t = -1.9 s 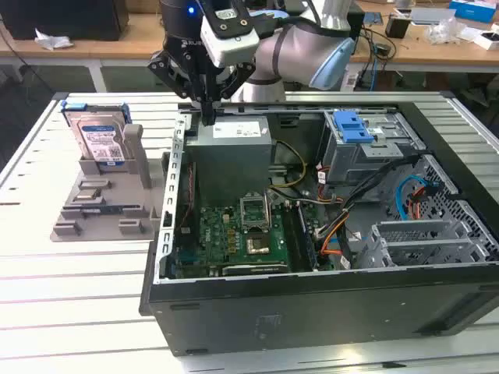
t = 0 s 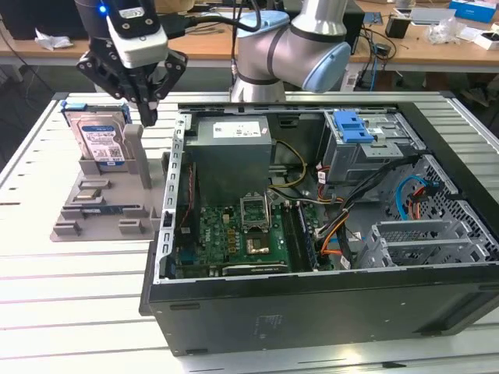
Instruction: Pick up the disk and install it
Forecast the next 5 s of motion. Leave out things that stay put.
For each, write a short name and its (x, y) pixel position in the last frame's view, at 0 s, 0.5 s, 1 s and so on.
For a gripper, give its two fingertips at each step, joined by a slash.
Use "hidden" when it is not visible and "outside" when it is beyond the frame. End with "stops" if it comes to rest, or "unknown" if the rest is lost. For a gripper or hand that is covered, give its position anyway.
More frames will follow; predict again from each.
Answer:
black two-finger gripper: (146, 125)/(151, 125) (140, 126)/(146, 125) (131, 126)/(137, 125) (123, 126)/(129, 125) (115, 126)/(121, 125) (107, 123)/(113, 123) (99, 121)/(105, 120) (91, 119)/(97, 118) (74, 114)/(80, 113) (65, 112)/(71, 112) (59, 111)/(64, 110)

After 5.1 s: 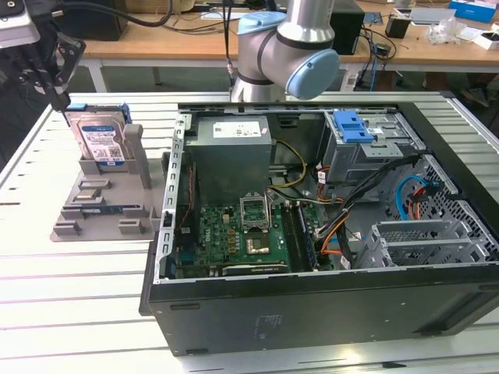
black two-finger gripper: (58, 111)/(63, 110) (57, 105)/(62, 104) (57, 101)/(62, 101) stops

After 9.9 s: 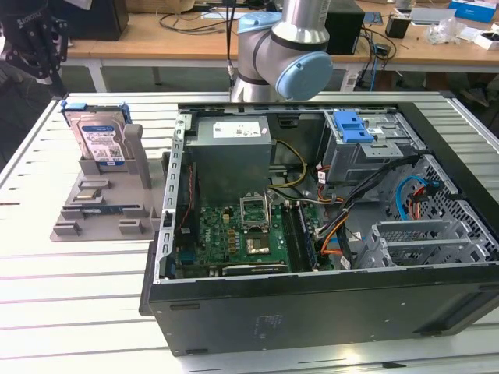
black two-finger gripper: (58, 97)/(62, 98) (58, 97)/(62, 98) (59, 96)/(61, 98) (59, 96)/(61, 98) (59, 96)/(60, 98) (61, 95)/(58, 100) (64, 93)/(54, 102) (65, 92)/(55, 101) stops

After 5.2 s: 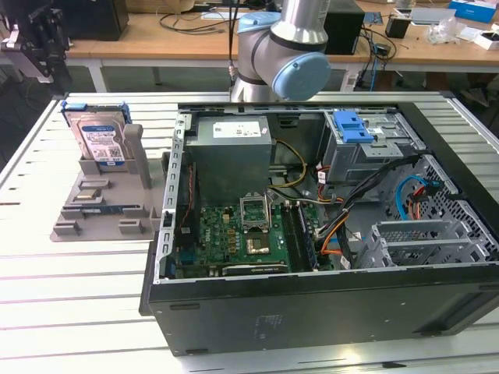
black two-finger gripper: (67, 88)/(58, 98) (68, 88)/(58, 97) (68, 87)/(59, 97) (70, 88)/(61, 97) (72, 88)/(62, 98) (74, 89)/(65, 100) (77, 93)/(69, 104) (81, 101)/(73, 111) (84, 107)/(76, 117) (87, 112)/(79, 122) (88, 115)/(80, 125)

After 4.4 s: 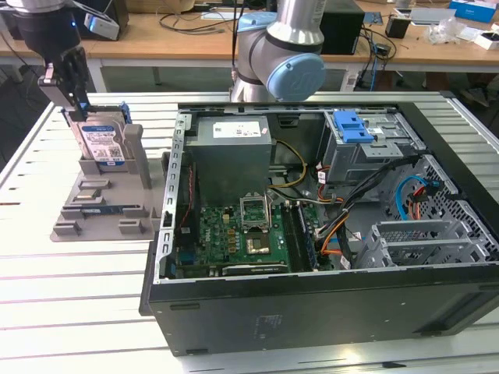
hard disk in blue caddy: (101, 139) (101, 139) (101, 139) (101, 139) (101, 138) (101, 138) (101, 138) (101, 138) (101, 137) (100, 133) (98, 129)
black two-finger gripper: (87, 111)/(79, 122) (88, 114)/(80, 124) (89, 117)/(82, 127) (90, 120)/(83, 130) (89, 122)/(84, 130) (88, 123)/(85, 129) (88, 123)/(85, 129) (88, 123)/(85, 129) (88, 122)/(85, 128) (86, 118)/(83, 124) (84, 114)/(81, 120)

